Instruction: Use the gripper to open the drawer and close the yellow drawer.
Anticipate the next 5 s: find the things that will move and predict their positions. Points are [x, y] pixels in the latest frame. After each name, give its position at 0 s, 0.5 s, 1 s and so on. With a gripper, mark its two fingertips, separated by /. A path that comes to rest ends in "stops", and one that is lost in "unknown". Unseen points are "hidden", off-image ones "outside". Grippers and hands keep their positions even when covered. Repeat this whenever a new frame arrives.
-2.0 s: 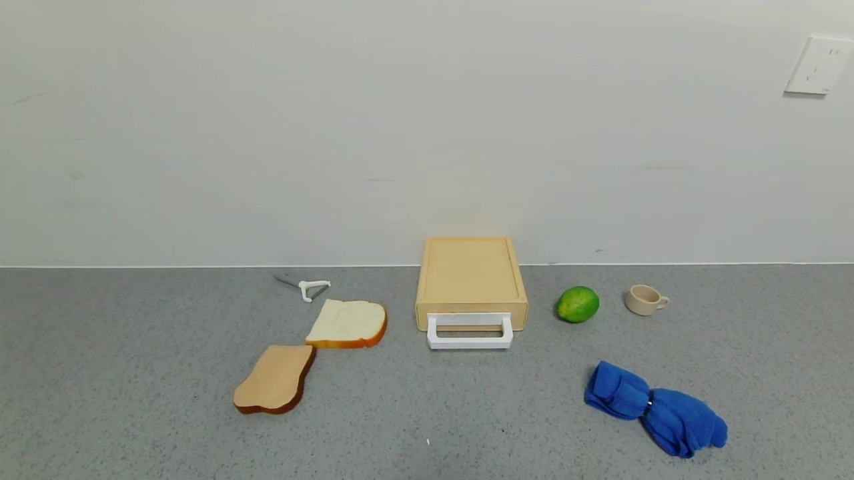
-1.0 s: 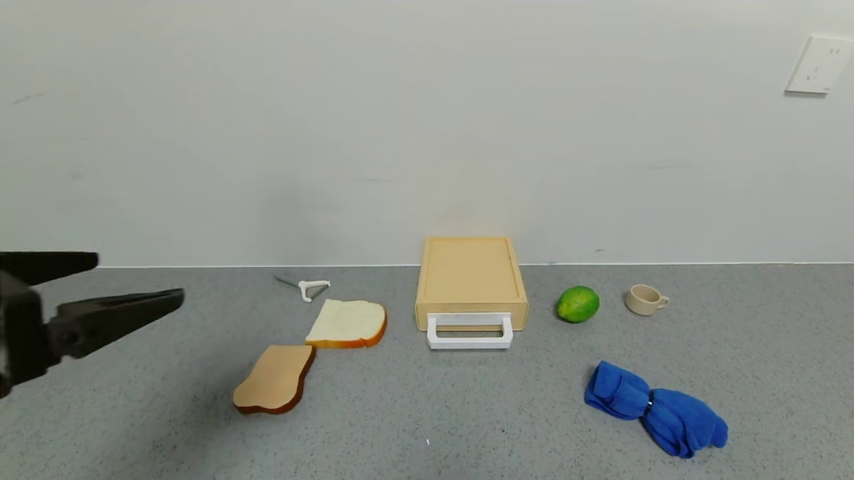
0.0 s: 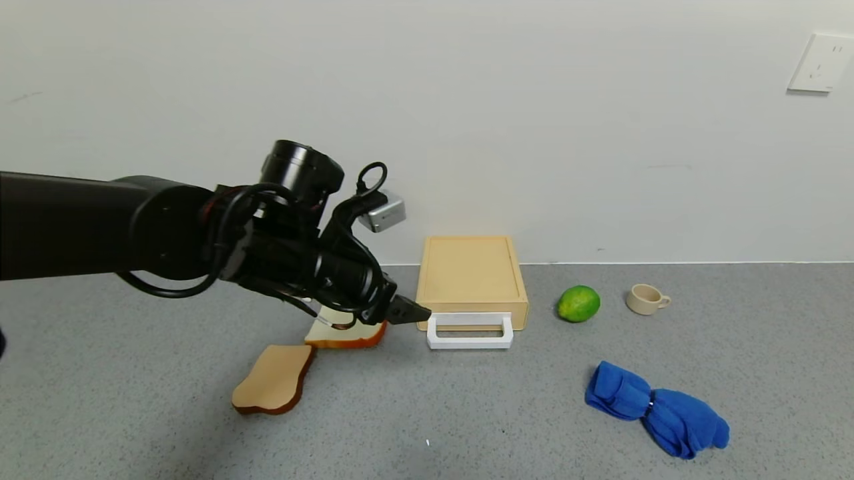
robot's left gripper: [382, 280]/[425, 316] [429, 319]/[460, 349] [458, 334]/[460, 336] [475, 332]/[477, 335] [473, 339]/[474, 342] [470, 335]/[471, 337] [466, 327]/[467, 329] [467, 332]/[468, 334] [466, 340]/[467, 342] [466, 352]/[467, 354] [465, 358]/[467, 361]

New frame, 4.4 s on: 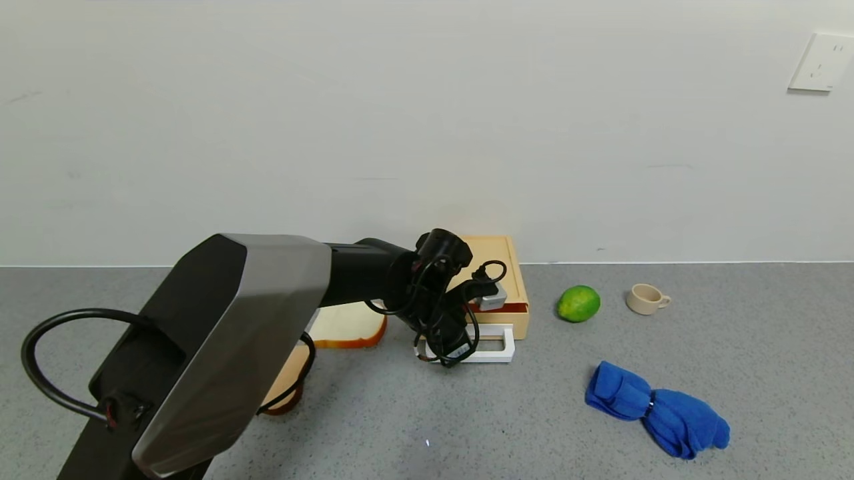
yellow drawer with white handle: [472, 296] [472, 299] [472, 299] [472, 303] [472, 312] [472, 322] [474, 337] [475, 343] [475, 350] stops
robot's left gripper: [466, 351]/[467, 353] [465, 357]/[466, 360] [468, 352]/[470, 355] [467, 360]/[469, 362] [471, 371]/[472, 373] [468, 390]/[469, 393] [468, 412]/[469, 415] [468, 424]/[470, 426] [466, 433]/[468, 436] [468, 431]/[471, 434] [464, 400]/[467, 404]

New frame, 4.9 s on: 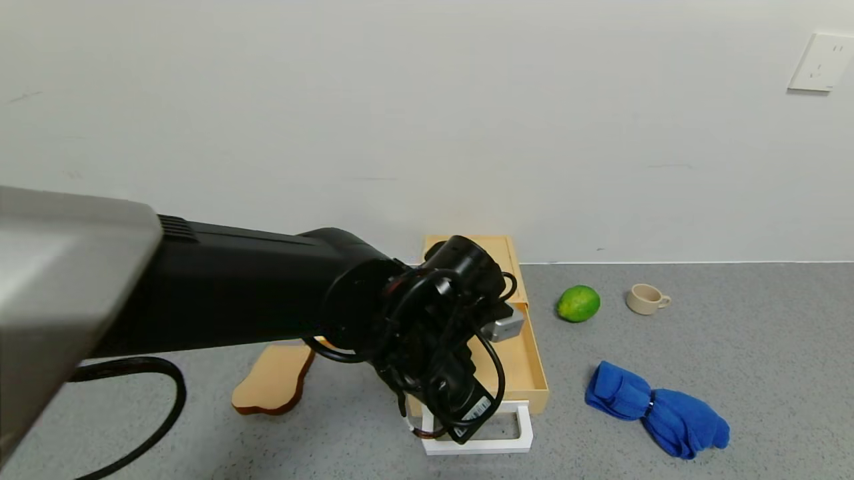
robot's left gripper: [471, 415]/[474, 418] [429, 348]/[433, 350] [405, 322]/[409, 323] [396, 317]/[401, 318] [408, 340]/[413, 340] [449, 412]/[453, 413] [477, 436]/[481, 437] [479, 435]/[483, 435] [471, 432]/[475, 432] [467, 429]/[471, 428] [468, 409]/[472, 409]

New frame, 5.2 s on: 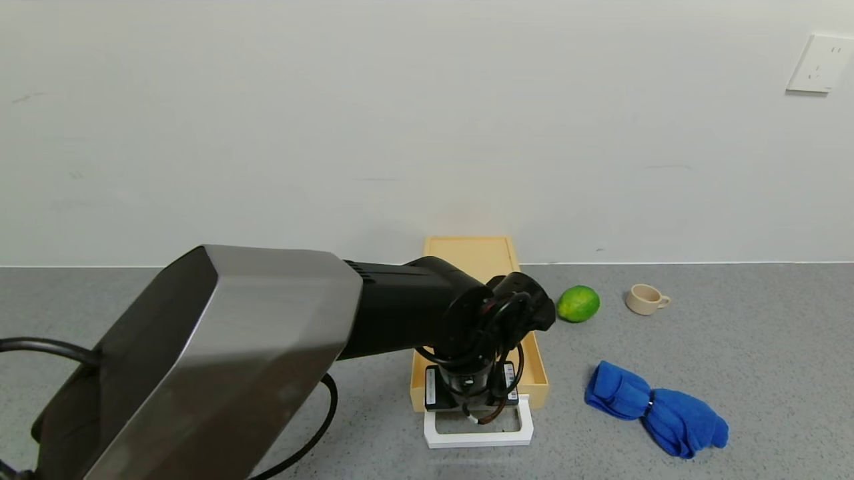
yellow drawer with white handle: [476, 351] [474, 334] [472, 325] [472, 316] [472, 307] [471, 295] [471, 288] stops
robot's left gripper: [467, 403]/[471, 403] [466, 383]/[469, 383] [464, 372]/[468, 372] [469, 354]/[472, 354] [465, 343]/[468, 343] [463, 326]/[466, 326] [461, 316]/[464, 316] [460, 312]/[463, 312] [451, 307]/[454, 307] [417, 285]/[420, 286] [370, 291]/[373, 292]

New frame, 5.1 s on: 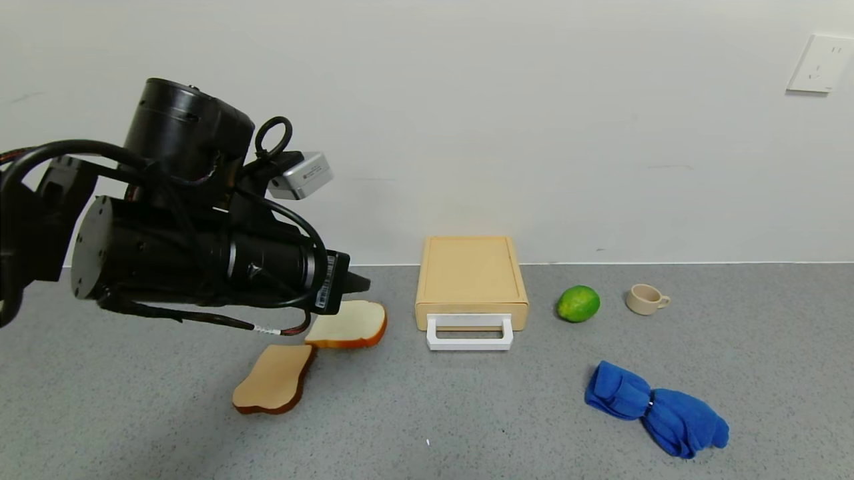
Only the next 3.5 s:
robot's left gripper: [362, 288]/[369, 290] [312, 288]/[352, 303] [199, 303]/[259, 333] [44, 352]/[132, 389] outside outside outside outside

